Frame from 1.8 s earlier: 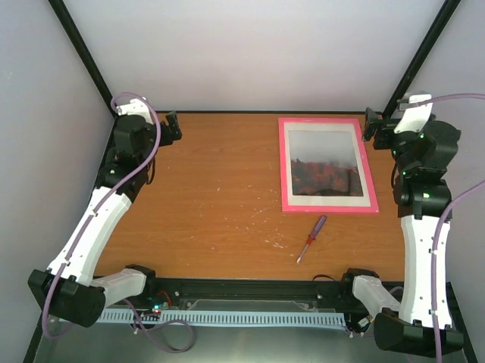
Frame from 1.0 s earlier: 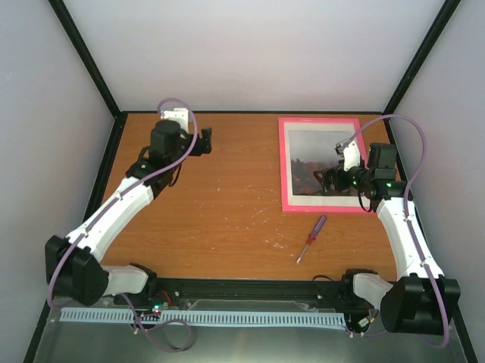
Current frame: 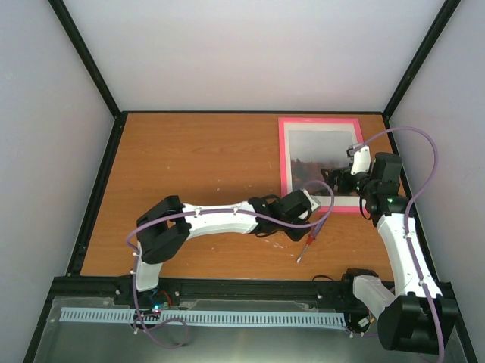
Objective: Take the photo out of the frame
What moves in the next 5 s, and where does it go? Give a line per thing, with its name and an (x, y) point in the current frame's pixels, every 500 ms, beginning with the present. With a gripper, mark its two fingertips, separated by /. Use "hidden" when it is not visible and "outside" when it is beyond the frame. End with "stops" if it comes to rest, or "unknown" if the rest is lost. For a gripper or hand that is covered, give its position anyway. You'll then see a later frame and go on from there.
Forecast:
purple and red screwdriver: (313, 237) (313, 237) (313, 237) (310, 237) (274, 234) (227, 223) (177, 206) (167, 205) stops
robot's left gripper: (299, 219)/(309, 230) (304, 227)/(316, 240) (302, 234)/(312, 245) (303, 237)/(309, 243) (286, 238)/(288, 240) (226, 227)/(228, 228) (171, 211)/(173, 210) (168, 209)/(170, 208) (166, 212)/(171, 209) (158, 209)/(177, 199) (159, 158)/(184, 152)
robot's right gripper: (323, 170)/(350, 165) (324, 169)/(351, 165) (325, 169)/(353, 165) (326, 168)/(354, 165) (327, 168)/(355, 165) (327, 168)/(356, 164) (327, 168)/(356, 164) (327, 169)/(355, 165) (326, 170)/(353, 167) (324, 172)/(352, 168) (318, 195)/(332, 177)

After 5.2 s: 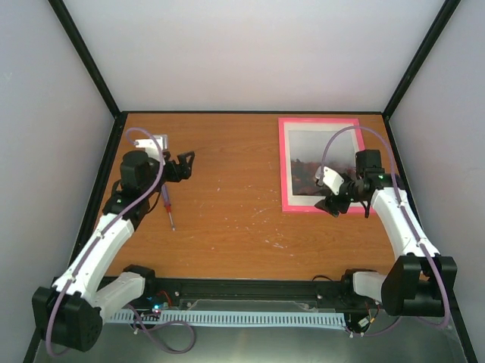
pink picture frame: (324, 165) (324, 165) (324, 165) (318, 169) (298, 180) (297, 182) stops
robot's left gripper: (170, 153)/(193, 154) (192, 163)/(209, 171) (193, 166)/(210, 175) (199, 171)/(215, 181) (254, 208)/(262, 231) (260, 214)/(262, 235) (266, 209)/(267, 223) (268, 208)/(269, 221) (269, 208)/(269, 214) (269, 196)/(270, 203) (271, 194)/(271, 201)
robot's right gripper: (316, 206)/(326, 186) (313, 213)/(316, 198) (319, 216)/(319, 206) (318, 216)/(318, 211) (300, 223)/(299, 218) (290, 220)/(290, 215) (287, 221)/(287, 216) (284, 220)/(285, 215) (283, 217)/(284, 207) (300, 204)/(302, 177) (316, 206)/(315, 181)

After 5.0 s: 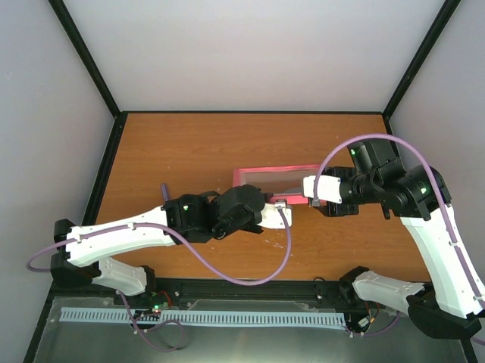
pink picture frame: (294, 184) (294, 180) (295, 180) (295, 181) (295, 184) (293, 193) (292, 202) (289, 203) (286, 190) (277, 164) (276, 165)
robot's left gripper: (271, 194)/(271, 201) (270, 188)/(271, 195) (269, 187)/(270, 194) (272, 184)/(273, 192) (240, 169)/(258, 199) (225, 196)/(239, 221) (238, 206)/(245, 226) (238, 210)/(240, 217) (239, 206)/(241, 213) (234, 173)/(237, 178) (232, 168)/(235, 170)
robot's right gripper: (316, 206)/(315, 181) (319, 196)/(319, 187) (319, 197)/(319, 182) (316, 190)/(315, 182) (321, 191)/(321, 184) (325, 204)/(323, 197) (324, 208)/(322, 201) (321, 206)/(319, 198) (315, 186)/(319, 158) (304, 148)/(320, 120) (327, 146)/(344, 129)

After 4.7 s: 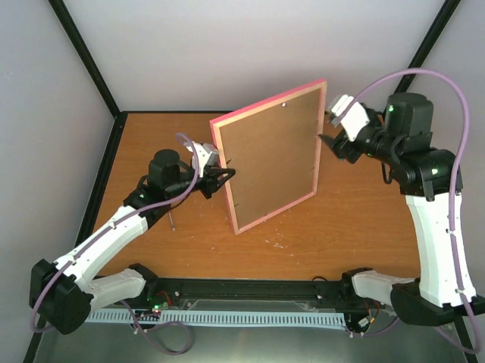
pink picture frame: (272, 155) (278, 172) (280, 180) (281, 188) (285, 193) (284, 192) (285, 193) (300, 193) (310, 194) stops
robot's left gripper: (231, 168)/(234, 171) (236, 170)/(239, 172) (233, 172)/(234, 171) (237, 176)/(238, 173) (246, 177)/(247, 175) (244, 177)/(248, 171) (240, 175)/(249, 170) (253, 178)/(264, 175) (259, 174)/(272, 173) (210, 164)/(236, 167) (166, 196)/(192, 189)
robot's right gripper: (320, 136)/(338, 113) (325, 161)/(342, 147) (317, 183)/(332, 171) (313, 188)/(328, 179) (310, 189)/(324, 181) (309, 189)/(323, 181) (309, 189)/(323, 181) (309, 189)/(322, 180) (309, 189)/(323, 179) (310, 191)/(325, 180) (310, 193)/(325, 180)

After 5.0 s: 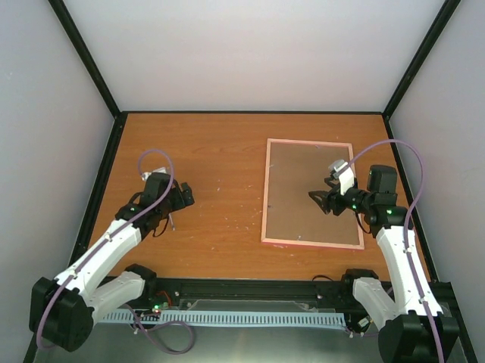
purple and red screwdriver: (167, 206) (167, 206) (167, 206) (168, 206) (169, 206) (175, 205) (203, 206) (239, 208) (256, 212) (259, 217) (258, 217)
robot's left gripper: (164, 198)/(190, 189) (165, 216)/(190, 203) (166, 216)/(177, 208) (169, 217)/(178, 211) (169, 217)/(173, 214) (176, 216)/(177, 216) (208, 204)/(208, 204) (238, 217)/(238, 217) (253, 229)/(253, 230) stops
robot's right gripper: (310, 193)/(325, 180) (309, 194)/(323, 180) (306, 198)/(319, 184) (303, 199)/(314, 186) (304, 199)/(315, 185) (304, 199)/(315, 185) (305, 192)/(317, 181) (276, 196)/(283, 183) (261, 213)/(263, 202) stops

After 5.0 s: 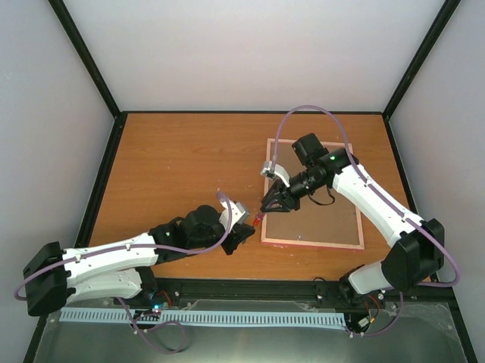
pink picture frame: (311, 194) (311, 194) (311, 194) (309, 195) (291, 200) (265, 207) (265, 205) (266, 203) (277, 210) stops
purple and red screwdriver: (258, 217) (290, 197) (310, 189) (311, 188) (308, 189) (299, 191) (282, 195) (264, 198) (256, 199) (247, 203) (243, 204)
robot's left gripper: (253, 230)/(254, 230) (238, 213)/(251, 220) (257, 206)/(270, 207) (260, 213)/(269, 215) (242, 221)/(246, 221) (210, 238)/(214, 237) (204, 239)/(215, 236) (218, 230)/(223, 231) (224, 225)/(230, 226) (222, 224)/(234, 226) (220, 231)/(230, 233)
robot's right gripper: (262, 210)/(263, 204) (284, 194)/(286, 190) (315, 186)/(320, 184) (314, 184)/(319, 181) (312, 184)/(316, 182) (302, 190)/(305, 187) (268, 189)/(270, 184) (264, 195)/(266, 190) (260, 192)/(262, 188) (245, 200)/(247, 196) (241, 199)/(243, 195)

